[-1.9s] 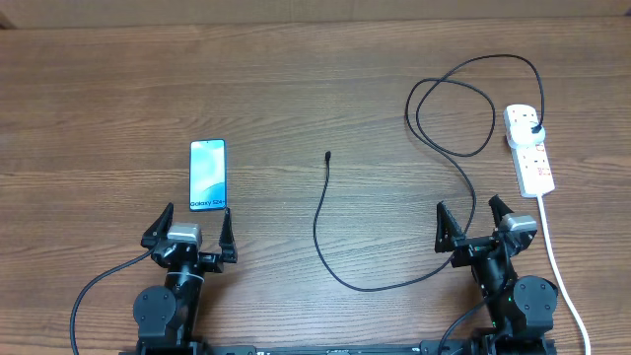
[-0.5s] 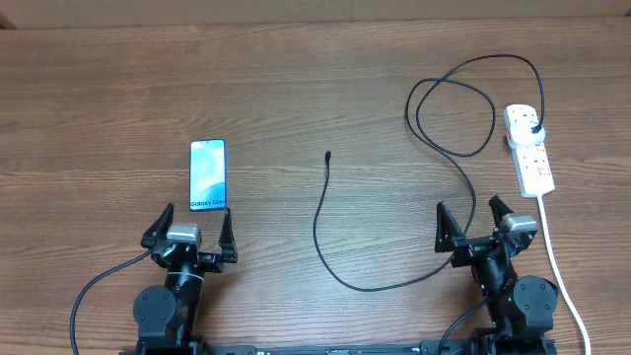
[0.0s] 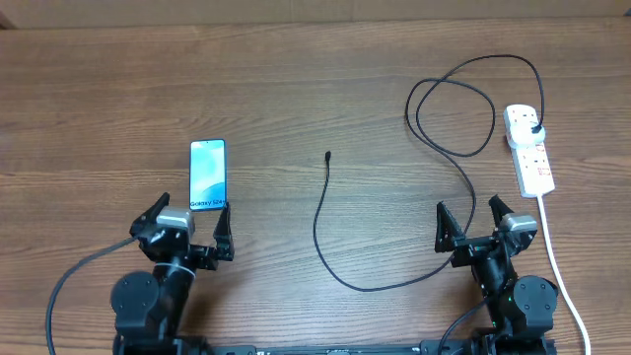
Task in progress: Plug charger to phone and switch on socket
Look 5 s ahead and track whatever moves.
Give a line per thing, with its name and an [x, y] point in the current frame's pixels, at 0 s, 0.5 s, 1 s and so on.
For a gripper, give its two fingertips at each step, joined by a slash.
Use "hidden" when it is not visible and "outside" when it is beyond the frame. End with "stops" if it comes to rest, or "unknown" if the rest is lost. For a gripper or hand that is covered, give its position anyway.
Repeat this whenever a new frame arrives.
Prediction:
robot's left gripper: [170, 196]/[226, 203] [172, 169]/[229, 179] [182, 158]/[234, 161] [191, 154]/[240, 154] [182, 132]/[230, 128] [189, 161]/[234, 156] [190, 163]/[233, 156] [188, 171]/[230, 163] [190, 174]/[228, 168] stops

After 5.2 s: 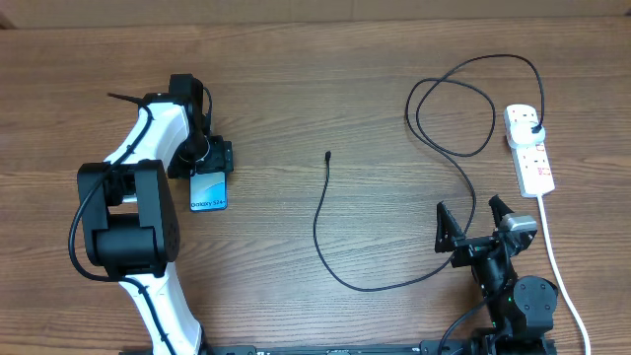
blue Galaxy smartphone: [208, 176] [208, 177] [209, 178] [211, 180] [212, 181] [222, 178] [232, 175] [256, 167] [284, 159] [298, 152] [304, 146]
robot's left gripper: [192, 178]/[228, 173] [193, 178]/[226, 173] [194, 178]/[226, 172] [195, 182]/[226, 172] [199, 181]/[230, 171] [201, 173]/[232, 162] [217, 175]/[247, 160] [244, 174]/[267, 149] [278, 171]/[296, 140] [292, 162]/[304, 127] [298, 159]/[308, 122]

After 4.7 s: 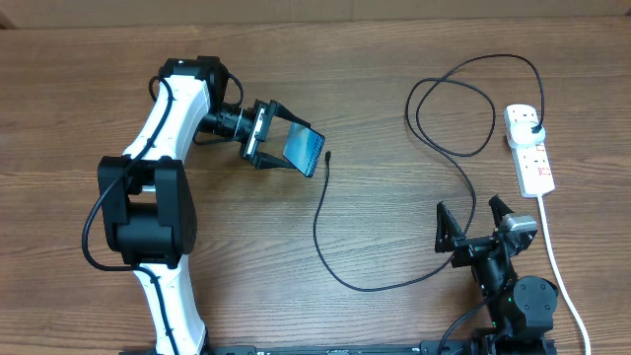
blue Galaxy smartphone: [303, 149] [304, 144] [305, 142] [305, 142] [305, 142] [305, 144] [306, 145] [302, 149] [304, 142] [316, 143] [339, 149]
robot's left gripper: [296, 161]/[307, 126] [299, 157]/[309, 120] [300, 156]/[309, 119] [300, 156]/[309, 119] [300, 156]/[309, 119] [301, 158]/[311, 121] [300, 157]/[311, 121] [295, 158]/[311, 127] [297, 149]/[313, 119] [304, 151]/[320, 121] [338, 158]/[357, 129]
robot's right gripper: [442, 203]/[492, 197] [442, 203]/[492, 197] [442, 203]/[492, 197] [443, 203]/[492, 197] [444, 202]/[494, 196] [440, 204]/[490, 195] [438, 205]/[483, 199] [425, 195]/[465, 186] [386, 158]/[404, 159] [341, 159]/[367, 165] [355, 155]/[373, 162]

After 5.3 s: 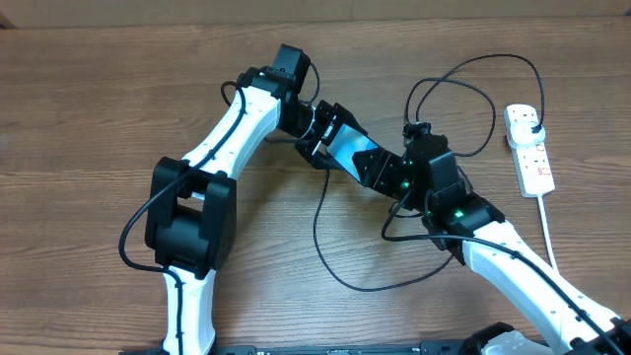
blue Galaxy smartphone: [353, 153] [355, 154] [360, 159] [360, 158] [361, 157] [368, 153] [384, 125] [388, 93] [390, 80] stops
robot's left gripper: [346, 163]/[364, 133] [349, 164]/[367, 134] [354, 169]/[374, 139] [354, 169]/[374, 139] [352, 174]/[378, 133] [350, 166]/[379, 130] [349, 114]/[365, 83] [366, 72]/[374, 44] [382, 73]/[390, 48] [389, 66]/[395, 49] [390, 61]/[393, 53]
robot's right gripper: [357, 156]/[375, 164] [359, 156]/[376, 162] [362, 155]/[372, 158] [365, 155]/[369, 157] [366, 155]/[368, 156] [375, 151]/[376, 151] [391, 116]/[391, 116] [396, 89]/[396, 89] [395, 85]/[395, 85] [394, 83]/[394, 83] [394, 80]/[394, 80]

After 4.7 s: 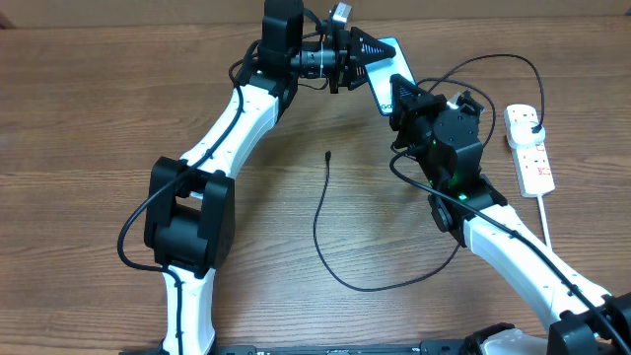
blue Galaxy smartphone: [390, 77] [390, 73] [389, 72] [380, 70] [328, 66] [271, 64] [261, 68] [277, 72] [288, 74] stops
robot's left gripper: [389, 64]/[394, 51] [391, 60]/[392, 55] [391, 58]/[391, 57] [387, 54]/[387, 54] [328, 51]/[328, 50] [256, 43]/[256, 43] [258, 54]/[258, 54] [289, 59]/[289, 59] stops
robot's right gripper: [394, 81]/[394, 81] [394, 78]/[394, 79] [394, 77]/[394, 78] [390, 73]/[387, 86] [382, 89]/[385, 103] [374, 140]/[382, 150] [380, 122]/[392, 129] [338, 148]/[347, 154] [330, 154]/[337, 159] [323, 161]/[329, 165] [324, 160]/[328, 162]

